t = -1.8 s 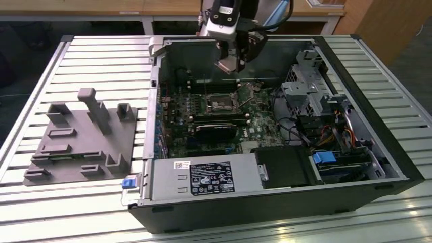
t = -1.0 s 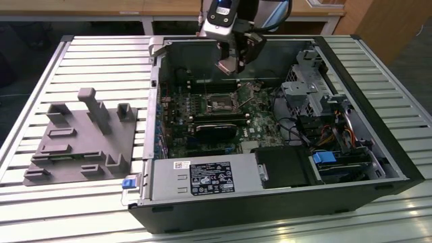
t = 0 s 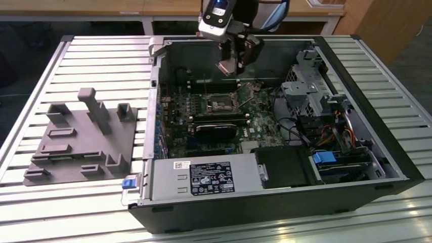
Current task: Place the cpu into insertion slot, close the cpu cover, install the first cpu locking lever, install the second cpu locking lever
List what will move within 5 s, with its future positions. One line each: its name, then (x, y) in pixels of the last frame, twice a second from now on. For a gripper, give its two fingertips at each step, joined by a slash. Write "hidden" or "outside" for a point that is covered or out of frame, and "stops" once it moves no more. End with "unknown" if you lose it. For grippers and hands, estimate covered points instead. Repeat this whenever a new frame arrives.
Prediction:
silver CPU chip: (229, 66) (229, 68) (229, 69) (229, 70) (229, 71) (229, 71) (229, 72) (229, 72) (228, 73) stops
gripper: (237, 81)/(226, 69) (237, 82)/(227, 70) (237, 84)/(228, 71) (236, 85)/(229, 72) (236, 86)/(230, 73) (235, 87)/(231, 73) (235, 87)/(231, 73) (235, 87)/(230, 73) (234, 88)/(230, 74) (233, 89)/(231, 75) (231, 90)/(230, 77)

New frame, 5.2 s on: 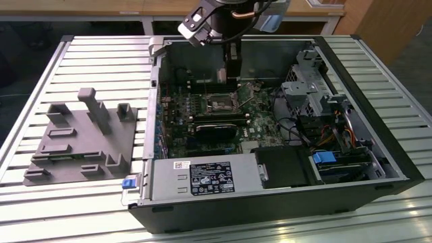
silver CPU chip: (227, 76) (227, 77) (227, 79) (227, 80) (226, 81) (226, 82) (226, 83) (226, 84) (226, 85) stops
gripper: (231, 91)/(229, 78) (230, 93)/(228, 80) (230, 94)/(228, 81) (230, 96)/(227, 82) (230, 96)/(227, 83) (230, 97)/(227, 83) (229, 98)/(227, 85) (229, 99)/(227, 85) (229, 100)/(227, 87) stops

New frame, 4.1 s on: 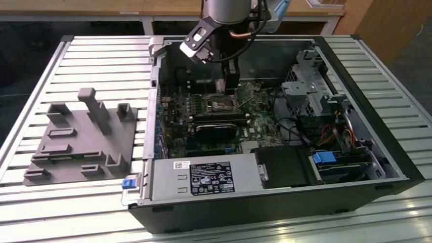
silver CPU chip: (226, 86) (226, 87) (226, 88) (226, 89) (225, 90) (225, 91) (225, 92) (225, 92) stops
gripper: (229, 100)/(227, 87) (229, 101)/(226, 88) (229, 102)/(226, 89) (228, 103)/(225, 90) (228, 104)/(225, 92) (228, 105)/(225, 92) stops

